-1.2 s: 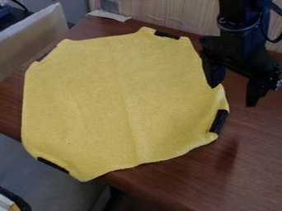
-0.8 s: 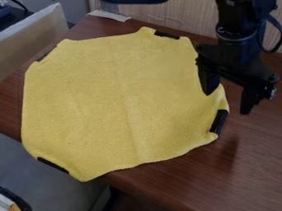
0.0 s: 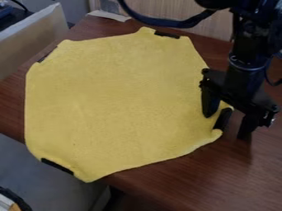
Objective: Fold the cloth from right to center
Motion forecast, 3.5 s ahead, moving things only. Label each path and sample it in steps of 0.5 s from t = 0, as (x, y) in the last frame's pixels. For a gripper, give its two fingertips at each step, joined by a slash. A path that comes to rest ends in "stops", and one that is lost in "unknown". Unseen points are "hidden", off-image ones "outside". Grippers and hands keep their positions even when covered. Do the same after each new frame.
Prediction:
yellow cloth with black tabs: (122, 101) (123, 101) (120, 102) (110, 98) (98, 94) (94, 94) (91, 95) (91, 95)
black robot gripper: (207, 117)/(241, 138) (211, 116)/(221, 125) (211, 116)/(218, 120) (183, 90)/(188, 91) (133, 64)/(138, 64) (96, 68)/(109, 67) (72, 71)/(97, 70) (72, 64)/(107, 64)

